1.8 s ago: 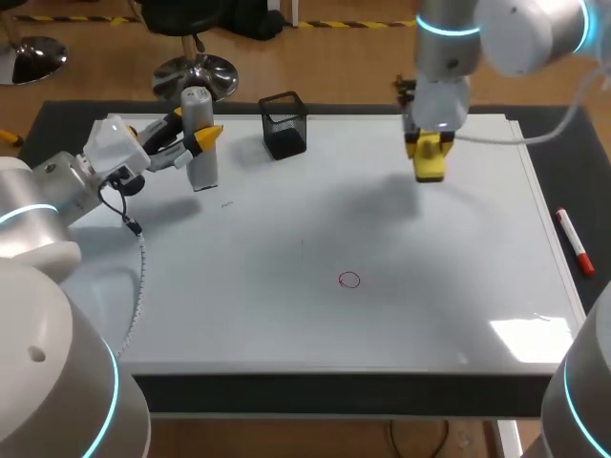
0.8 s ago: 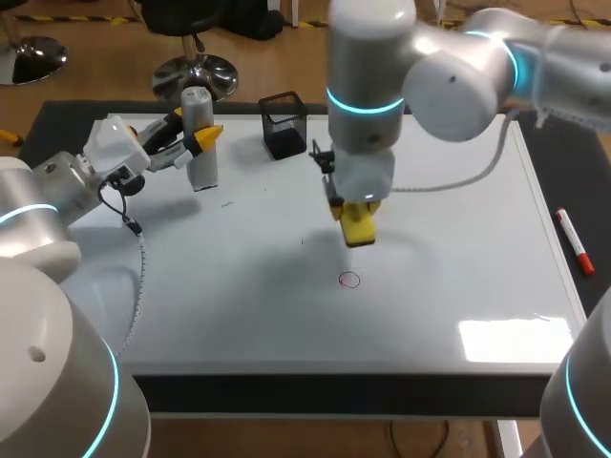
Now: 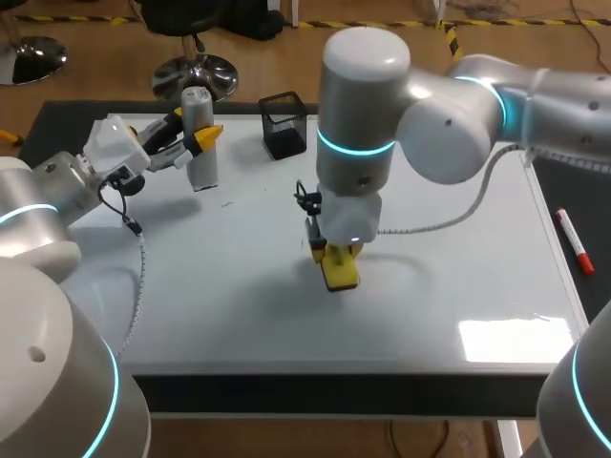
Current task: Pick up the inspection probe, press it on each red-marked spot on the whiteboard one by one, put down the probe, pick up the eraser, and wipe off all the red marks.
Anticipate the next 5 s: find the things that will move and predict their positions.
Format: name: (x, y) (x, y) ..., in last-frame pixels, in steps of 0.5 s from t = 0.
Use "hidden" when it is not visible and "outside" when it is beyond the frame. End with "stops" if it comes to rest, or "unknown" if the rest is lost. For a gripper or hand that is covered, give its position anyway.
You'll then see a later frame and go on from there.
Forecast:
yellow whiteboard eraser: (337, 266) (335, 275) (335, 282) (347, 281) (366, 280) (373, 276) (383, 245) (398, 202) (399, 175) (393, 145) (381, 129)
robot's right gripper: (336, 256) (333, 270) (334, 273) (346, 274) (367, 273) (373, 271) (381, 239) (398, 195) (399, 170) (393, 140) (381, 125)

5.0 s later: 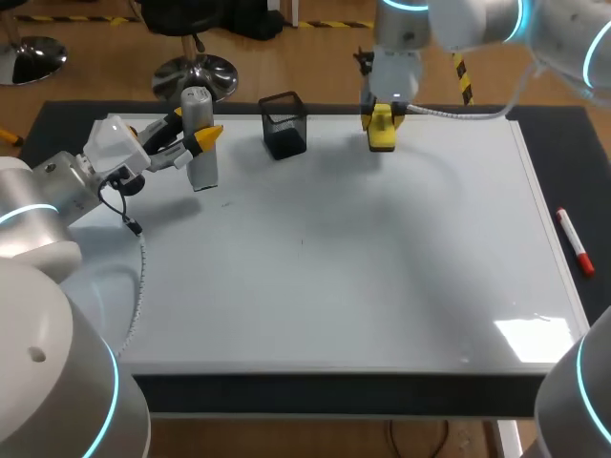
yellow whiteboard eraser: (381, 129) (376, 133) (372, 136) stops
gray inspection probe: (200, 138) (200, 138) (200, 138) (200, 138) (200, 138) (200, 138) (200, 138) (200, 138) (200, 138) (201, 127) (203, 108)
robot's right gripper: (381, 125) (372, 129) (371, 135) (372, 133) (394, 115) (421, 91) (449, 83) (471, 88) (477, 93) stops

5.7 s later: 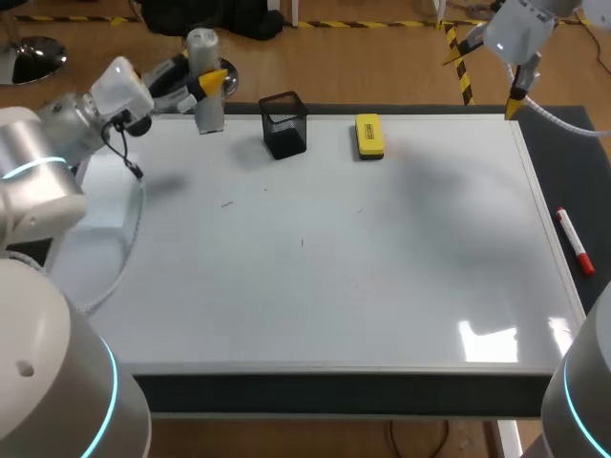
gray inspection probe: (206, 81) (237, 70) (269, 59) (287, 61) (287, 75) (285, 86) (284, 94) (284, 100) (282, 103) stops
robot's left gripper: (211, 59) (241, 45) (274, 36) (294, 40) (294, 53) (291, 64) (289, 73) (289, 76) (294, 73) (295, 66) (286, 59)

